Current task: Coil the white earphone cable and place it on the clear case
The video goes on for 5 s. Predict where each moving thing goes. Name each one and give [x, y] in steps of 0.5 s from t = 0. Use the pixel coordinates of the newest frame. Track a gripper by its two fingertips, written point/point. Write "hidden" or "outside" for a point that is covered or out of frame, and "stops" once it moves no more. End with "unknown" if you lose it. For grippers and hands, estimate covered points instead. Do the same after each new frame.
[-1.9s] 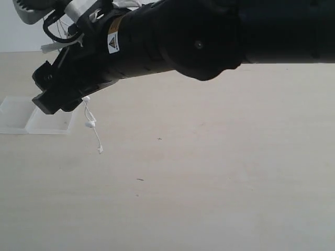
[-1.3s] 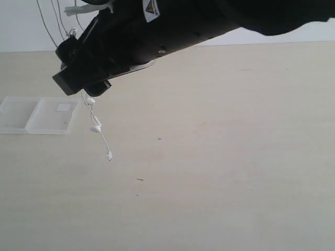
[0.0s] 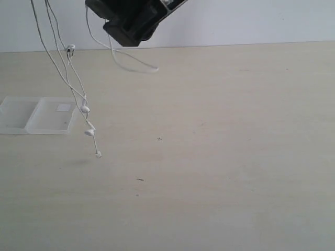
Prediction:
white earphone cable: [81, 60] [80, 68] [80, 73] [82, 69] [83, 65] [86, 64] [90, 60] [108, 58] [112, 50] [130, 55] [130, 54]
robot's left gripper: outside outside outside outside outside outside outside outside outside outside [100, 0]/[117, 7]
robot's right gripper: [106, 38]/outside [77, 22]/outside [75, 40]/outside [90, 25]/[106, 5] outside outside outside outside outside outside outside

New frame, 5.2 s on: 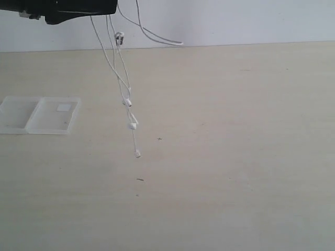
white earphone cable: [127, 52] [129, 50] [130, 53] [136, 53] [138, 58] [136, 58] [132, 55] [128, 52] [125, 50] [122, 48] [122, 49]
robot's left gripper: [101, 2]/[118, 9] [103, 0]/[110, 3] outside outside outside outside outside stops
robot's right gripper: outside outside outside outside [172, 28]/[173, 28] [138, 70]/[144, 65] [105, 80]/[143, 55] [104, 36]/[164, 11] [112, 16]/outside [130, 47]/[195, 26] [94, 57]/[159, 44]

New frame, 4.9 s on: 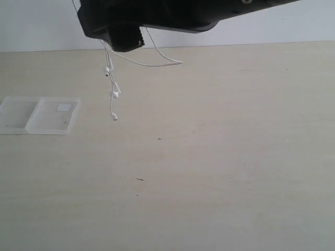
white earphone cable: [120, 47] [128, 55] [121, 51] [125, 52] [125, 54] [125, 55] [125, 56] [119, 52] [121, 55] [138, 43] [148, 43]
robot's right gripper: [97, 49]/[164, 36] [98, 71]/[161, 60] [111, 70]/[166, 48] [97, 61]/[163, 35] [83, 81]/[143, 50] [84, 86]/[140, 51] [92, 85]/[149, 54] [99, 77]/[132, 59] [101, 62]/[112, 57] [125, 35]/[127, 34] [150, 76]/[151, 76]

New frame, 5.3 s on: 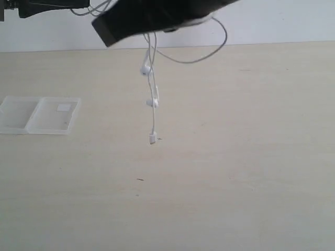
white earphone cable: [154, 44] [147, 36] [139, 36] [155, 38] [162, 45] [169, 48] [154, 48] [140, 47] [126, 45] [113, 40] [113, 45]
robot's left gripper: [87, 2]/[87, 2] [92, 31]/[92, 31] [95, 38]/[96, 38] [85, 34]/[101, 32] [70, 3]/outside outside outside [75, 7]/outside [113, 28]/[129, 24] [54, 6]/outside outside
robot's right gripper: [147, 59]/[148, 58] [134, 23]/[135, 22] [129, 30]/[130, 30] [150, 48]/[151, 47] [162, 63]/[163, 63] [177, 73]/[178, 72] [155, 61]/[156, 60] [123, 43]/[124, 42] [124, 40]/[125, 39] [124, 53]/[125, 52] [123, 68]/[124, 67]

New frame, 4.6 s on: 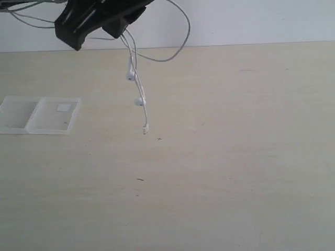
white earphone cable: [111, 41] [113, 46] [118, 55] [122, 66] [90, 55] [94, 61] [93, 59] [87, 52] [71, 53] [58, 47] [56, 41]
robot's left gripper: [50, 1]/outside outside outside outside outside outside outside outside outside outside outside
robot's right gripper: [123, 60]/[124, 59] [123, 68]/[124, 67] [124, 82]/[124, 81] [129, 95]/[129, 94] [101, 82]/[102, 82] [104, 90]/[105, 90] [105, 86]/[105, 86] [105, 83]/[106, 83] [82, 82]/[82, 81] [57, 64]/[58, 63] [60, 62]/[61, 62]

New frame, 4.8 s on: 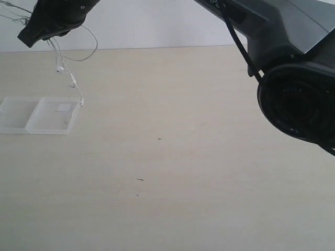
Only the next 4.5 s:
white earphone cable: [51, 43] [62, 38] [63, 34] [33, 38] [40, 64] [45, 87] [44, 94] [44, 96] [44, 101] [44, 105]
robot's right gripper: [60, 67]/[61, 67] [51, 56]/[52, 56] [71, 49]/[72, 49] [34, 50]/[35, 49] [46, 78]/[46, 77] [53, 111]/[54, 111] [45, 113]/[45, 112] [51, 115]/[51, 114] [51, 126]/[52, 125] [48, 130]/[55, 122]

